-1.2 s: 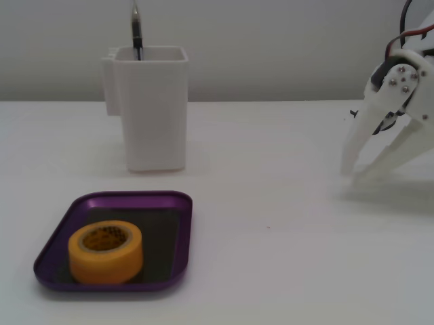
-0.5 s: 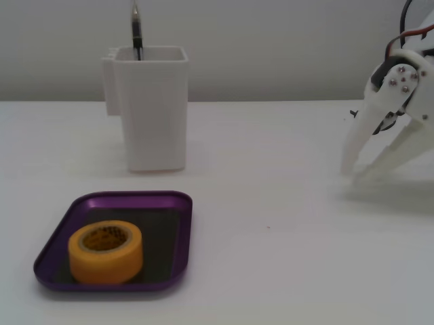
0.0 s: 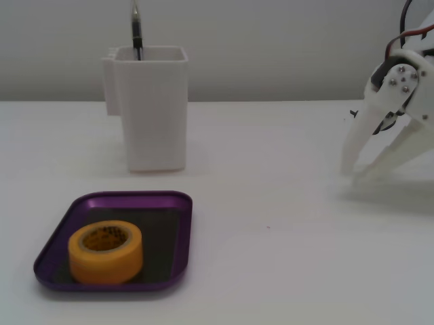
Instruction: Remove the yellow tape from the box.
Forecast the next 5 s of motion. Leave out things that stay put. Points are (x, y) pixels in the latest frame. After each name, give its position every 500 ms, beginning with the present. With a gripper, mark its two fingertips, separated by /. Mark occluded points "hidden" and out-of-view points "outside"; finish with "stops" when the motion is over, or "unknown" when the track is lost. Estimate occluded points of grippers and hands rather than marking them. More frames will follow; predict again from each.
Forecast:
yellow tape roll: (106, 252) (106, 252) (106, 252) (106, 252) (106, 252) (106, 252) (106, 252) (111, 250) (122, 169) (169, 93) (253, 178)
white robot gripper: (346, 174)/(355, 183) (346, 174)/(355, 183) (346, 174)/(355, 183) (321, 173)/(335, 180) (257, 171)/(285, 175) (194, 168)/(236, 169) (136, 199)/(186, 194) (116, 245)/(157, 242) (135, 168)/(161, 178) (180, 93)/(206, 108) (259, 160)/(284, 172)

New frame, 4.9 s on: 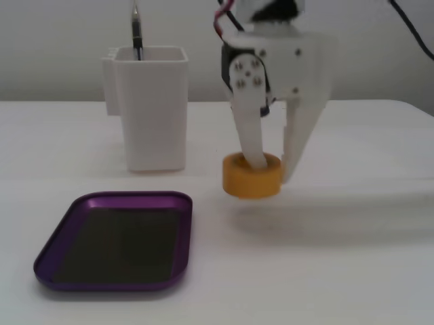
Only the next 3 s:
yellow tape roll: (252, 175) (254, 190) (256, 204) stops
white robot gripper: (261, 169)/(284, 181) (251, 121)/(284, 134) (241, 72)/(284, 87) (279, 121)/(315, 139) (310, 161)/(340, 181) (318, 161)/(338, 176) (325, 160)/(336, 171)

